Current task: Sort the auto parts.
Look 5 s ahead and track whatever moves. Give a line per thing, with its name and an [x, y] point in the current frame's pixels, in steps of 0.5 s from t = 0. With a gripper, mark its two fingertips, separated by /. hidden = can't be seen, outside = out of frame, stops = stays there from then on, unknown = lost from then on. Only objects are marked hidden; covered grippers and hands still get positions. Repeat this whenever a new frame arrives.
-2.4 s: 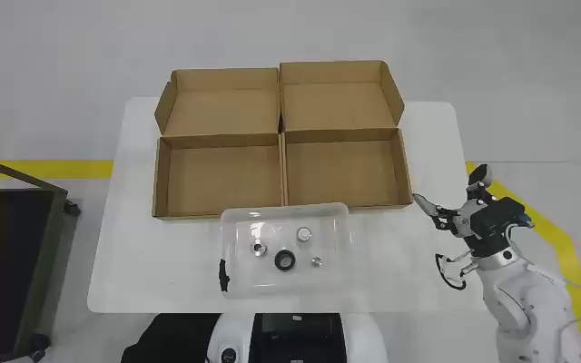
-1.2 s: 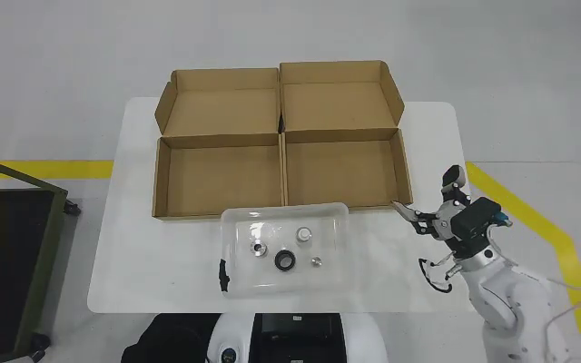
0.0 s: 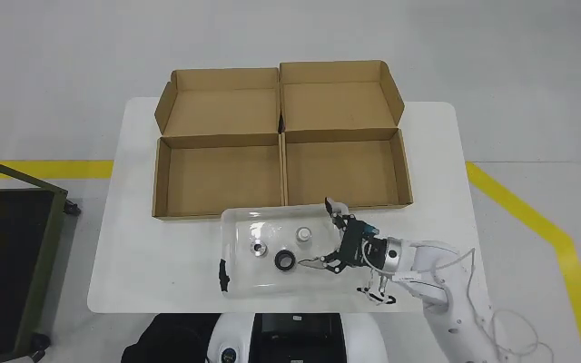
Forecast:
small white bottle: [304, 236] [304, 236] [304, 236] [305, 232] [307, 219] [312, 196] [338, 160] [360, 139] [348, 146] [317, 174] [310, 175]
robot's right gripper: [300, 265]/[321, 202] [294, 274]/[309, 212] [296, 260]/[306, 220] [297, 243]/[303, 223] [304, 226]/[309, 210] [306, 203]/[314, 185] [338, 158]/[347, 142] [371, 137]/[377, 122] [350, 146]/[358, 130] [307, 179]/[317, 164] [304, 176]/[314, 163]

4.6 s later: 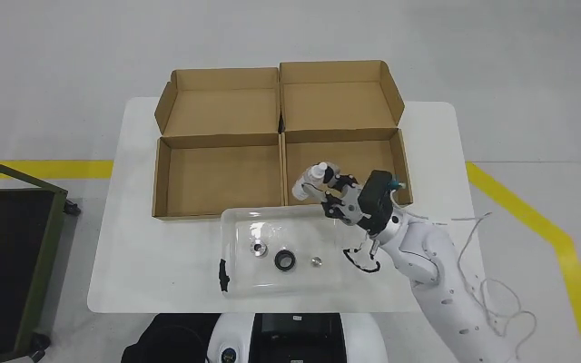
small white bottle: [310, 180] [310, 173] [306, 169] [308, 172] [311, 175] stops
robot's right gripper: [304, 183]/[314, 168] [304, 174]/[313, 162] [298, 169]/[308, 157] [297, 175]/[309, 159] [299, 177]/[333, 132] [301, 207]/[324, 143] [307, 262]/[314, 192] [317, 284]/[316, 218] [318, 279]/[318, 217] [315, 279]/[314, 234] [313, 277]/[311, 248]

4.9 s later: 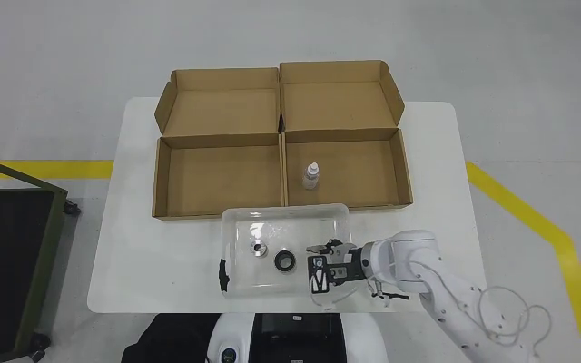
small metal part with beige cap: hidden hidden hidden hidden [303, 191] [310, 162] [309, 157] [320, 166] [339, 176] [343, 183] [340, 177]
robot's right gripper: [313, 277]/[311, 246] [313, 271]/[312, 254] [309, 260]/[308, 250] [303, 237]/[304, 226] [298, 195]/[303, 184] [312, 160]/[321, 148] [310, 164]/[319, 150] [311, 170]/[318, 158] [336, 180]/[342, 170] [336, 185]/[340, 176] [332, 178]/[336, 169]

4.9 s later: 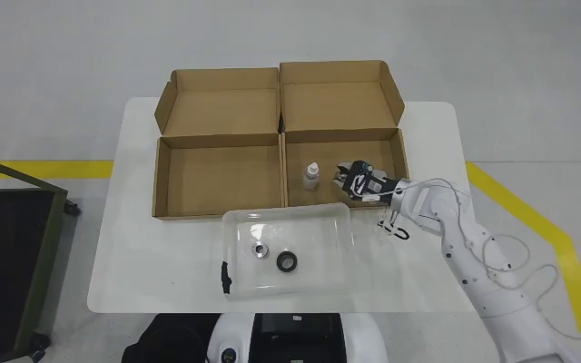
dark cylindrical sleeve: [287, 261] [287, 261] [287, 261] [287, 261] [287, 261] [287, 261] [287, 261] [287, 261] [286, 261] [287, 254] [287, 231]
robot's right gripper: [333, 178]/[337, 169] [329, 179]/[333, 171] [327, 183]/[339, 152] [324, 184]/[345, 134] [311, 233]/[326, 166] [295, 276]/[299, 209] [293, 280]/[293, 222] [291, 282]/[289, 229] [282, 284]/[280, 242] [280, 271]/[280, 245] [280, 244]/[283, 216]

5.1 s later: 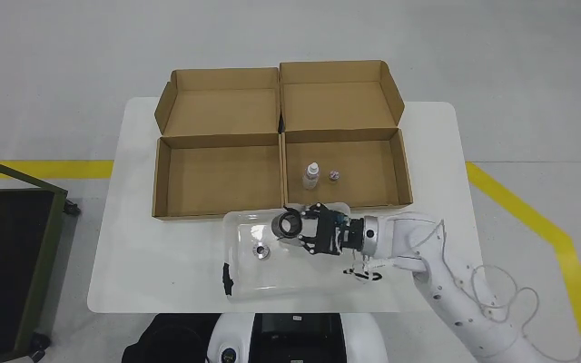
dark cylindrical sleeve: [287, 225] [301, 193] [334, 164] [341, 159] [308, 178] [282, 184] [265, 181] [257, 185] [256, 187] [259, 188] [261, 189]
robot's right gripper: [279, 238]/[284, 209] [288, 208]/[297, 177] [328, 172]/[343, 139] [338, 171]/[353, 135] [296, 194]/[306, 160] [270, 196]/[278, 168] [256, 192]/[262, 166] [249, 196]/[254, 171] [248, 197]/[252, 174] [250, 203]/[256, 164] [245, 189]/[258, 129]

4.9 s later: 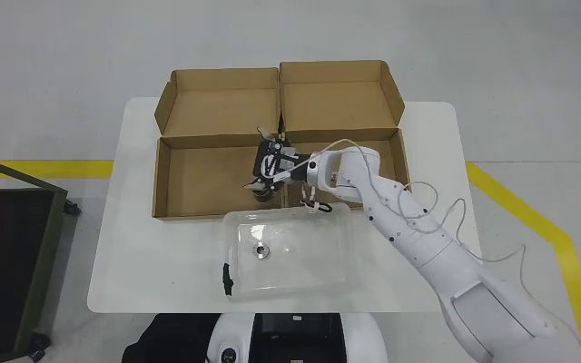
silver metal fitting: [261, 251] [261, 251] [261, 251] [261, 251] [261, 251] [255, 245] [254, 231] [265, 206] [288, 175] [308, 159] [320, 153]
robot's right gripper: [245, 190]/[259, 132] [251, 222]/[257, 152] [255, 285]/[252, 215] [260, 289]/[258, 226] [258, 280]/[258, 221] [253, 260]/[253, 241] [243, 240]/[243, 221] [247, 215]/[251, 194] [267, 182]/[275, 160] [289, 162]/[299, 138] [302, 156]/[312, 130]

